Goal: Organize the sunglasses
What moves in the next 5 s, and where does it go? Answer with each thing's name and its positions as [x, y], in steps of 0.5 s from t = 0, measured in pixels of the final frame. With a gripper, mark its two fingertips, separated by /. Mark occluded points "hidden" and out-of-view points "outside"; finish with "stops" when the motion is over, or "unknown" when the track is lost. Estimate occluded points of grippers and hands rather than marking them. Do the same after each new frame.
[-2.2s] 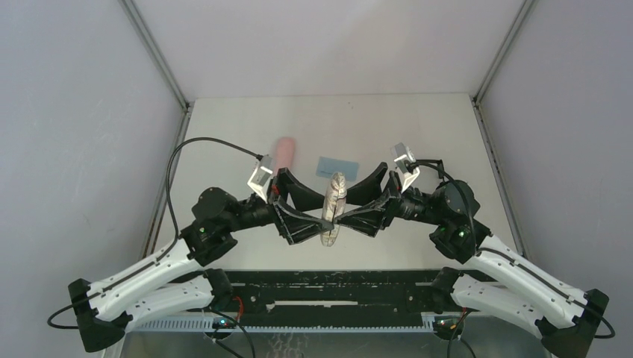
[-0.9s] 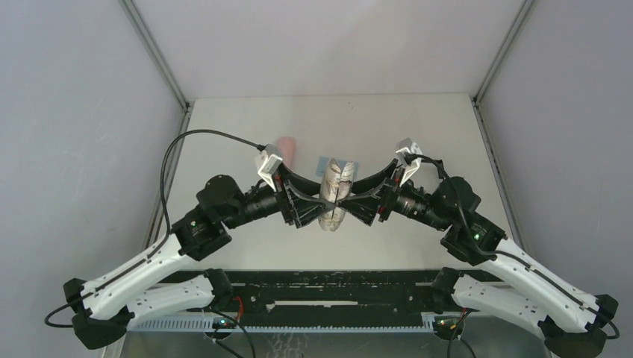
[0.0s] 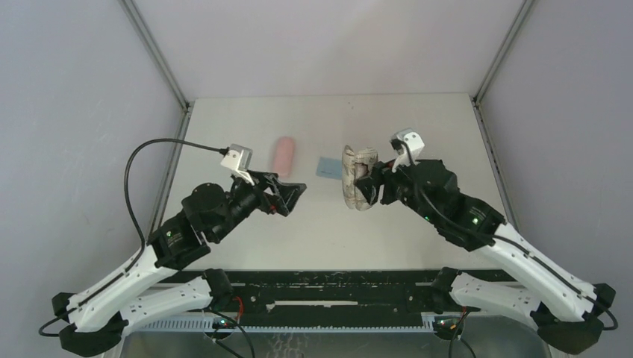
patterned glasses case with tan lining: [359, 177] [362, 199] [358, 207] [349, 212] [342, 214] [338, 214] [338, 214] [331, 209] [317, 199] [307, 192] [304, 189]
left gripper: [306, 186]/[300, 186] [279, 195]/[258, 185] [277, 208]/[257, 197] [278, 212]/[257, 200] [282, 213]/[260, 200] [293, 211]/[273, 198] [303, 212]/[286, 194] [301, 211]/[283, 193] [295, 210]/[278, 193] [290, 209]/[271, 193] [286, 207]/[266, 193]
right gripper: [356, 182]/[372, 174] [348, 210]/[359, 194] [338, 218]/[342, 197] [331, 227]/[335, 202] [330, 231]/[339, 208] [345, 227]/[351, 208] [359, 223]/[356, 201] [352, 214]/[348, 193] [342, 203]/[335, 184] [333, 193]/[324, 175] [331, 186]/[321, 167]

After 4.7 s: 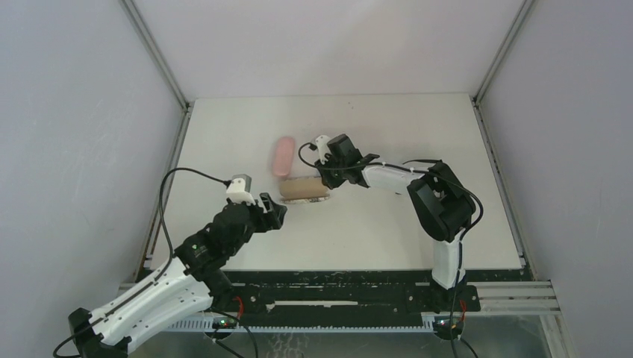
light blue cleaning cloth: [337, 169] [337, 169] [337, 169] [337, 169] [337, 169] [344, 169] [351, 174] [346, 204] [329, 255] [332, 250] [334, 245]
right gripper: [329, 188]/[320, 170] [332, 184]/[322, 164] [351, 177]/[347, 156] [346, 171]/[343, 151] [349, 175]/[347, 167] [355, 171]/[353, 166] [358, 175]/[356, 172] [350, 205]/[348, 201] [335, 244]/[332, 240] [342, 236]/[338, 225] [349, 228]/[344, 209]

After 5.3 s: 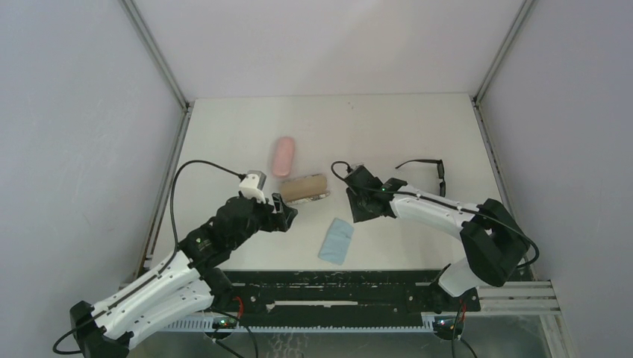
left gripper: [298, 211]/[279, 194] [298, 211]/[279, 194] [299, 211]/[280, 194] [299, 211]/[280, 194] [300, 211]/[282, 193] [313, 213]/[297, 193] [325, 219]/[313, 197] [332, 222]/[322, 201] [335, 222]/[327, 205] [336, 222]/[333, 216] [334, 219]/[332, 216]
right gripper: [354, 222]/[348, 198] [351, 229]/[344, 203] [348, 233]/[341, 208] [346, 232]/[339, 210] [345, 229]/[340, 214] [344, 230]/[342, 225] [340, 229]/[340, 225] stops

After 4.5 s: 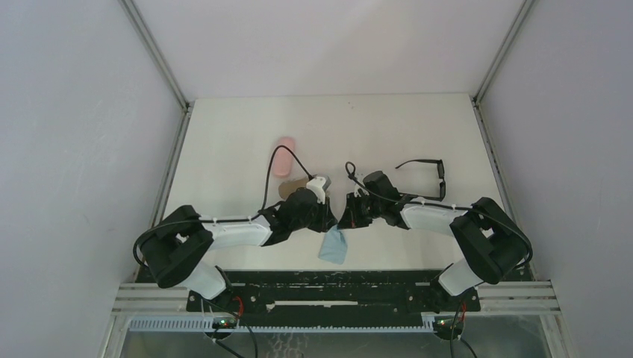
light blue cleaning cloth: [333, 242] [333, 240] [335, 236] [338, 234] [340, 241] [342, 243] [341, 234] [339, 229] stops
left gripper: [336, 222]/[333, 218] [334, 218]/[331, 216] [331, 216]/[329, 214] [328, 219]/[326, 217] [325, 229]/[323, 227] [325, 227]/[323, 225] [326, 216]/[324, 214] [327, 210]/[323, 202] [324, 212]/[324, 195] [320, 216]/[326, 194] [320, 219]/[328, 197]
right gripper: [337, 227]/[338, 225] [340, 226]/[341, 223] [343, 223]/[344, 220] [349, 225]/[350, 222] [354, 235]/[355, 232] [355, 231]/[356, 228] [354, 218]/[355, 215] [354, 212]/[355, 209] stops

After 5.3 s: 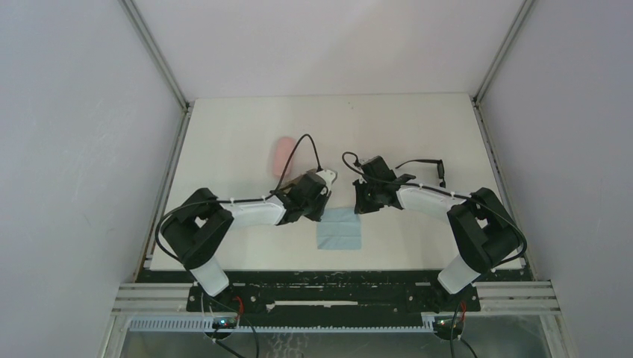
left gripper: [320, 222]/[328, 202] [322, 222]/[325, 214] [322, 222]/[323, 219] [320, 222]/[321, 219] [315, 229]/[318, 226] [314, 235]/[318, 230] [313, 240]/[318, 233] [313, 243]/[317, 234] [318, 230]/[309, 215] [322, 227]/[317, 207] [321, 226]/[318, 204]
right gripper: [354, 213]/[355, 210] [354, 213]/[355, 210] [355, 212]/[355, 209] [357, 211]/[357, 208] [357, 219]/[355, 215] [357, 225]/[354, 220] [357, 231]/[353, 225] [358, 236]/[353, 226] [363, 231]/[356, 204] [359, 229]/[355, 201] [355, 229]/[353, 202]

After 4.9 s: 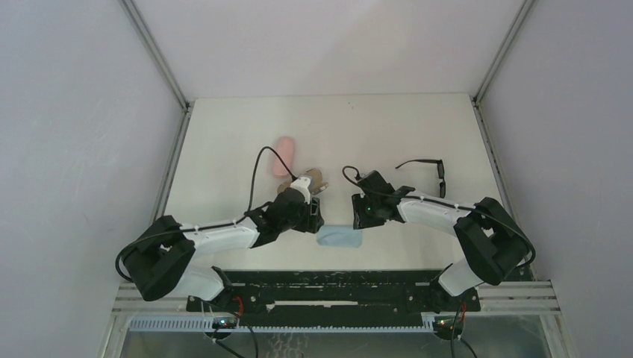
left gripper: [321, 226]/[318, 205] [316, 226]/[315, 203] [304, 220]/[303, 198] [304, 216]/[302, 194] [314, 223]/[311, 201] [319, 230]/[318, 207] [319, 236]/[323, 215] [318, 237]/[320, 231] stops
right gripper: [355, 229]/[353, 202] [355, 229]/[354, 204] [356, 229]/[355, 204] [354, 229]/[354, 209] [356, 229]/[357, 221] [356, 229]/[357, 225] [356, 229]/[357, 225] [356, 229]/[357, 222] [354, 228]/[353, 202] stops

